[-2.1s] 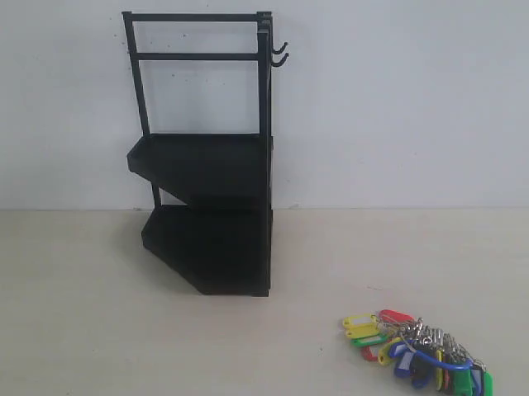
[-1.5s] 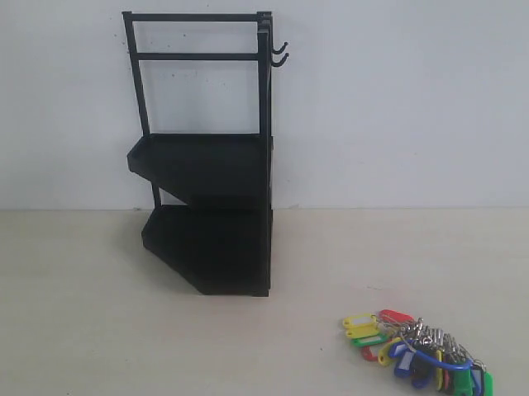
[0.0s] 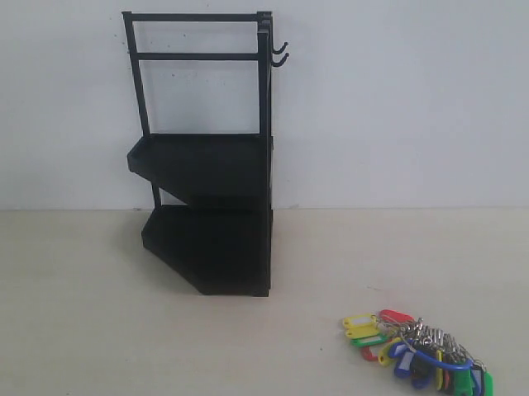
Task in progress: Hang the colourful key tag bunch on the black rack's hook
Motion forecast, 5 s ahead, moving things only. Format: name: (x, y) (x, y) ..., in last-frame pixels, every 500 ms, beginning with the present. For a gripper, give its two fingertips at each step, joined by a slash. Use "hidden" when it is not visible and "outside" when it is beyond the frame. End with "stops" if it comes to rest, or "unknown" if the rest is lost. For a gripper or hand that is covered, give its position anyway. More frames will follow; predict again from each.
colourful key tag bunch: (419, 351) (419, 351) (419, 351) (419, 351) (419, 351) (419, 351) (425, 354) (429, 279) (435, 134) (419, 106) (399, 106)
robot's right gripper: outside outside outside (468, 264)/(468, 264) (439, 363)/(444, 330) (432, 382)/(438, 349) (435, 380)/(436, 376) (421, 261)/(423, 258) (465, 11)/(470, 11) (395, 37)/(400, 36) (400, 54)/(404, 52)

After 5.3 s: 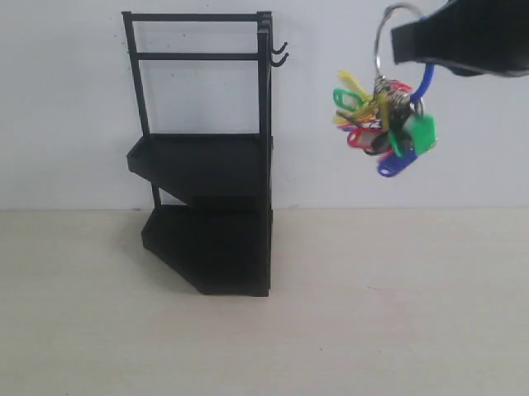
colourful key tag bunch: (387, 106) (371, 126) (333, 141) (311, 134) (313, 116) (314, 122) (306, 118) (288, 132) (278, 138) stops
robot's right gripper: (408, 48)/(413, 46) (377, 55)/(382, 54) (327, 106)/(331, 105) (331, 74)/(335, 73) (331, 61)/(334, 61) (314, 72)/(318, 72) (301, 66)/(304, 65) (290, 77)/(293, 76) (292, 70)/(302, 68) (413, 52)/(414, 52) outside

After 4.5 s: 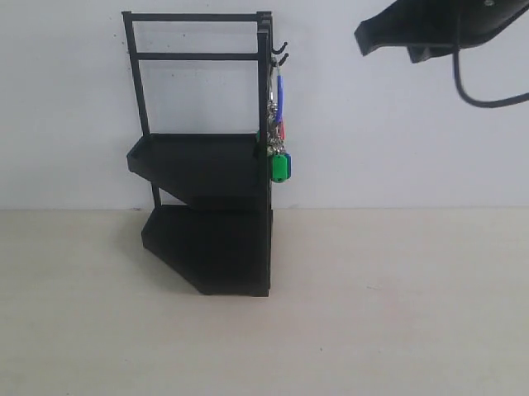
robot's right gripper: (413, 52)/(414, 52) outside outside outside outside outside outside outside stops

